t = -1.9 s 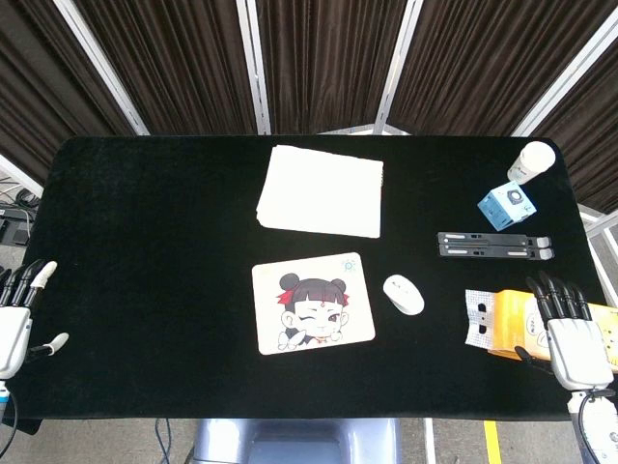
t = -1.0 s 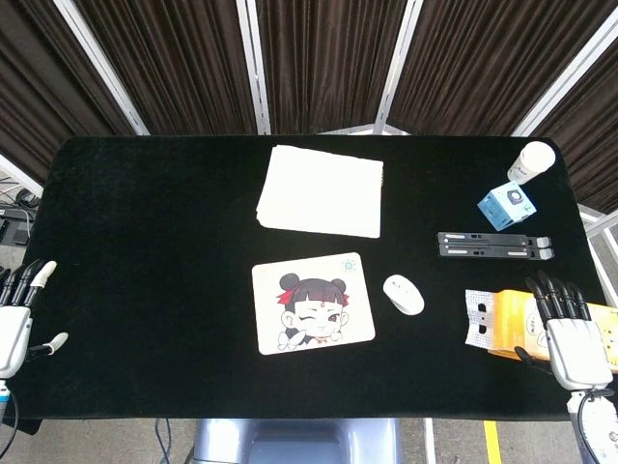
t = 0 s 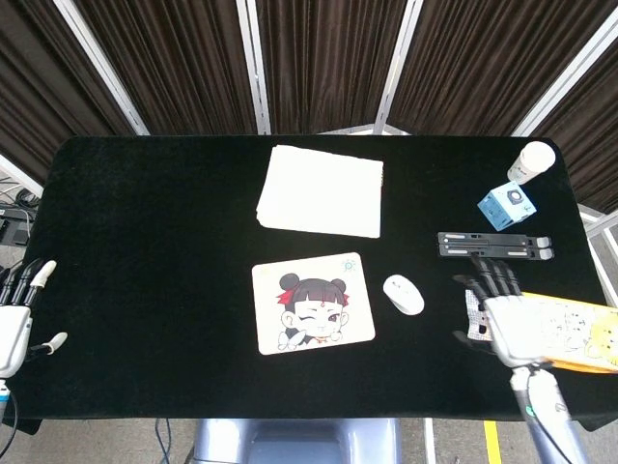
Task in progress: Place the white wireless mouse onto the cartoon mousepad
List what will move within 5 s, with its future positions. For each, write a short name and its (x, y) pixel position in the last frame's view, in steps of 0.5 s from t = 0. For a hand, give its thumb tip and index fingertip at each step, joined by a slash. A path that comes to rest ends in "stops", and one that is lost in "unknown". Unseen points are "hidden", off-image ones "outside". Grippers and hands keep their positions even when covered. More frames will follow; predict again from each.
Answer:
white wireless mouse: (404, 295) (404, 295) (404, 295) (404, 295) (403, 295) (406, 291) (399, 287) (380, 286) (355, 295) (335, 300) (327, 300)
right robot hand: (455, 334)/(456, 277) (392, 329)/(391, 276) (375, 316)/(376, 266) (391, 305)/(398, 257) (398, 310)/(406, 264) (405, 307)/(413, 268) (399, 305)/(407, 269) (380, 304)/(385, 267) (356, 314)/(361, 275) (337, 320)/(341, 280) (328, 320)/(333, 280)

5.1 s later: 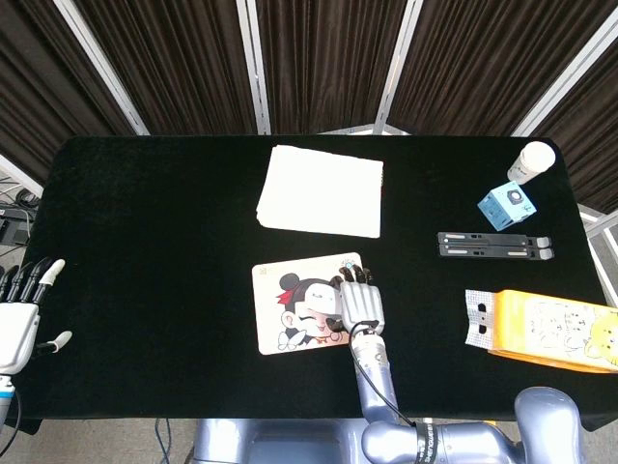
white wireless mouse: (326, 300) (315, 304) (317, 304) (315, 316) stops
left robot hand: (70, 334)/(63, 261) (70, 334)/(63, 261) (70, 334)/(64, 261) (70, 334)/(64, 261) (70, 334)/(64, 261) (71, 333)/(65, 260) (86, 332)/(85, 260) (143, 326)/(160, 254) (210, 321)/(236, 257) (259, 334)/(284, 281) (280, 344)/(325, 283)
right robot hand: (327, 320)/(332, 280) (317, 323)/(321, 283) (319, 324)/(323, 284) (316, 336)/(320, 295) (319, 340)/(320, 280) (368, 311)/(364, 253) (414, 317)/(413, 257) (418, 316)/(422, 257) (416, 312)/(425, 253) (417, 309)/(428, 251) (418, 308)/(430, 249)

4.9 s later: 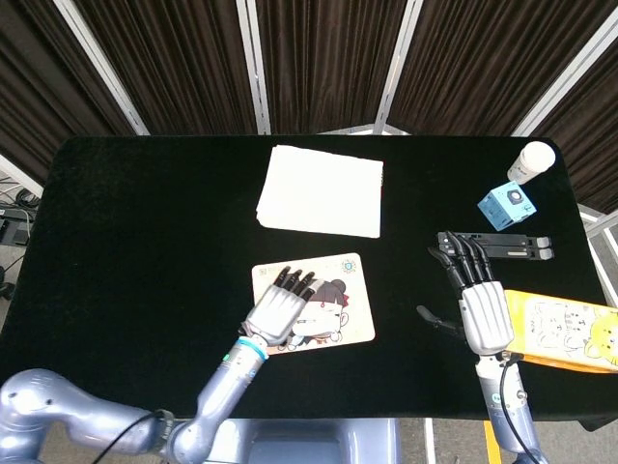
white wireless mouse: (316, 318) (316, 318) (318, 317) (318, 311) (319, 306) (318, 301) (318, 299) (321, 297) stops
left robot hand: (281, 345)/(322, 282) (277, 340)/(338, 285) (280, 337)/(343, 284) (279, 324)/(340, 273) (272, 315)/(331, 262) (269, 306)/(327, 249) (270, 299)/(326, 241) (274, 292)/(328, 235) (270, 289)/(327, 232) (236, 281)/(273, 217) (166, 292)/(179, 222)
right robot hand: (418, 307)/(430, 249) (417, 309)/(430, 249) (415, 314)/(425, 254) (414, 316)/(423, 255) (413, 316)/(422, 255) (413, 315)/(423, 254) (414, 313)/(425, 253) (414, 312)/(426, 251) (418, 310)/(429, 250) (424, 308)/(432, 248) (435, 311)/(439, 250)

